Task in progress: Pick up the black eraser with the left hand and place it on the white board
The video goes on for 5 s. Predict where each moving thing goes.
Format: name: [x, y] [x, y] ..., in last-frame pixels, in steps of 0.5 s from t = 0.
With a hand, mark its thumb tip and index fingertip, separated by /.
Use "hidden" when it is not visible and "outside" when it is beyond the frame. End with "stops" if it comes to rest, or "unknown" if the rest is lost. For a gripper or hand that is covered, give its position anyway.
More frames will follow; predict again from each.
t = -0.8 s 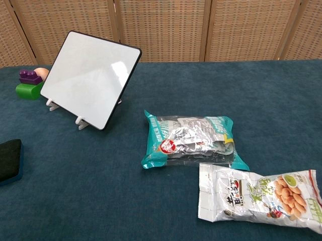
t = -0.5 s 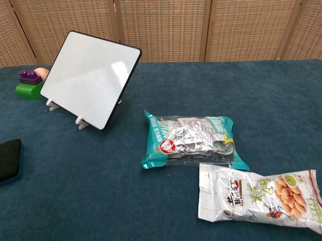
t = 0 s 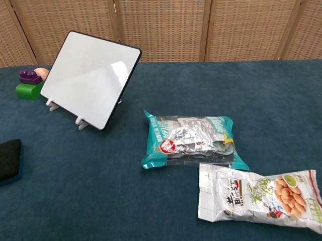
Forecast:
black eraser with blue base: [4, 163] [4, 163] [4, 163] [2, 163] [12, 132] [41, 86] [66, 69] [76, 72] [80, 75] stops
left robot hand: outside [0, 184]/[32, 151] [0, 183]/[31, 149] [0, 182]/[22, 152] [7, 147]/[23, 122] [36, 99]/[45, 75] [64, 82]/[69, 59] [75, 83]/[80, 50] [77, 83]/[84, 35] [35, 68]/[40, 12] outside

